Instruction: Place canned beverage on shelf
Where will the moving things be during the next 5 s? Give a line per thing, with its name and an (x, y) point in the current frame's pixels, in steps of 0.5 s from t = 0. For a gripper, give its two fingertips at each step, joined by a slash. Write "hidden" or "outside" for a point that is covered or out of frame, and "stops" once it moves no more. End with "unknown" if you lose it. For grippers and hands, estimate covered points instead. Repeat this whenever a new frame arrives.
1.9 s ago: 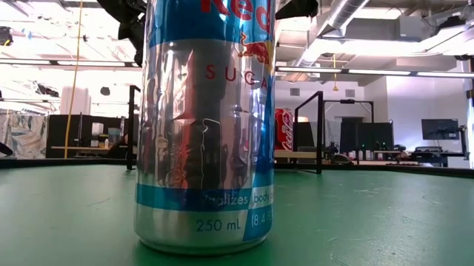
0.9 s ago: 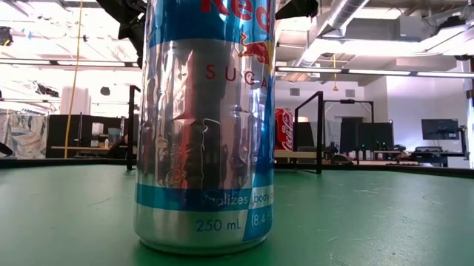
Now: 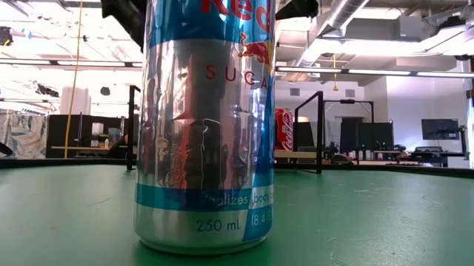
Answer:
robot's left gripper: (182, 73)/(177, 67) (179, 44)/(175, 35) (183, 37)/(177, 27) (186, 24)/(177, 9) outside (119, 10)/outside (100, 23)/outside (103, 22)/outside (105, 20)/outside (107, 22)/outside (108, 23)/outside
robot's right gripper: outside/(275, 19) outside/(273, 16) outside/(272, 12) outside outside outside outside outside outside outside/(192, 4) outside

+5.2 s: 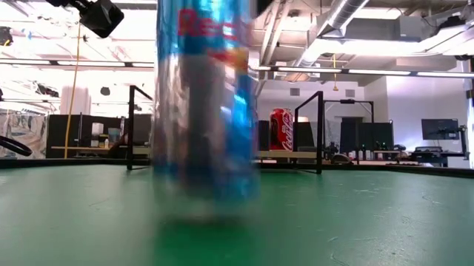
blue and silver Red Bull can: (205, 108) (227, 34) (227, 73) (224, 106) (213, 112) (215, 114) (216, 117) stops
robot's left gripper: (108, 24)/outside (124, 16)/outside (154, 13)/outside (164, 25)/(166, 8) (171, 27)/(173, 12) (167, 21)/(167, 4) (167, 20)/(167, 2) (167, 20)/(166, 2) stops
robot's right gripper: outside/(205, 7) outside/(238, 1) (229, 41)/(230, 47) (224, 78)/(223, 80) (212, 85)/(213, 88) (215, 89)/(216, 91) (215, 87)/(216, 91) (211, 94)/(213, 97) (213, 95)/(215, 99) (213, 97)/(216, 101) (216, 86)/(219, 91)

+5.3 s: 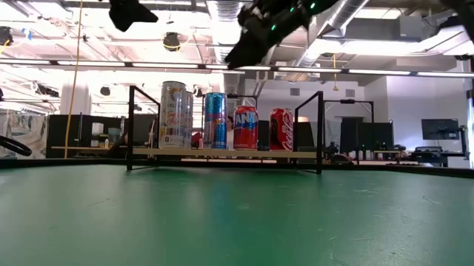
robot's left gripper: (158, 18)/outside outside outside outside outside outside outside outside outside outside outside
robot's right gripper: (226, 60)/(229, 67) (260, 7)/(258, 24) outside outside outside outside outside outside outside outside outside

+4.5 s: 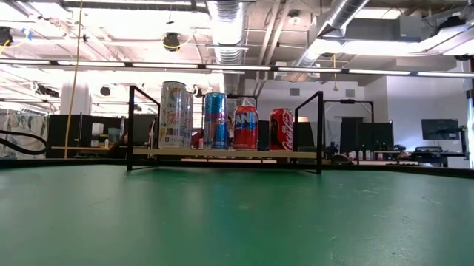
robot's left gripper: outside outside (31, 11)/outside outside outside outside outside outside outside outside (176, 16)/outside

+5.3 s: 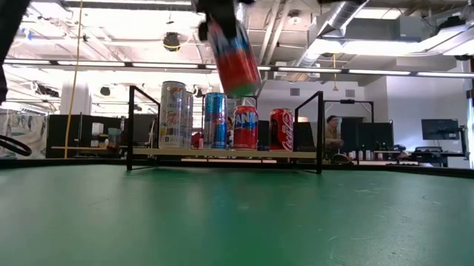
red Fanta can: (235, 58) (240, 80) (245, 102) (250, 120) stops
robot's left gripper: (227, 55)/(232, 38) (244, 98)/(249, 93) (245, 109)/(254, 106) (243, 112)/(255, 108) (251, 107)/(266, 104) (238, 67)/(250, 65) (175, 40)/(184, 40) (150, 39)/(157, 17) (136, 31)/outside stops
robot's right gripper: outside/(320, 2) (292, 26)/(296, 39) (297, 39)/(296, 51) (300, 41)/(298, 52) (301, 39)/(298, 51) (297, 32)/(292, 47) (264, 48)/(262, 62) (256, 83)/(255, 91) (256, 87)/(254, 94) (254, 94)/(252, 100) (254, 95)/(253, 101)

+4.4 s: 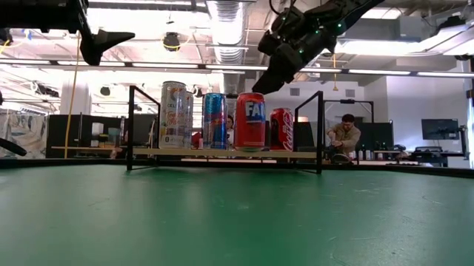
robot's left gripper: (134, 32)/outside (134, 33)/outside (134, 33)/outside (134, 33)/outside (134, 33)/outside (134, 33)/outside (134, 32)/outside (133, 36)/outside (137, 45)/(124, 5) (144, 33)/outside (145, 45)/(141, 6)
robot's right gripper: (254, 91)/(252, 97) (254, 95)/(253, 100) (253, 96)/(255, 102) (252, 98)/(259, 105) (251, 98)/(260, 106) (249, 96)/(258, 104) (249, 94)/(259, 102) (270, 62)/(278, 73) outside/(357, 9) outside/(459, 34) outside

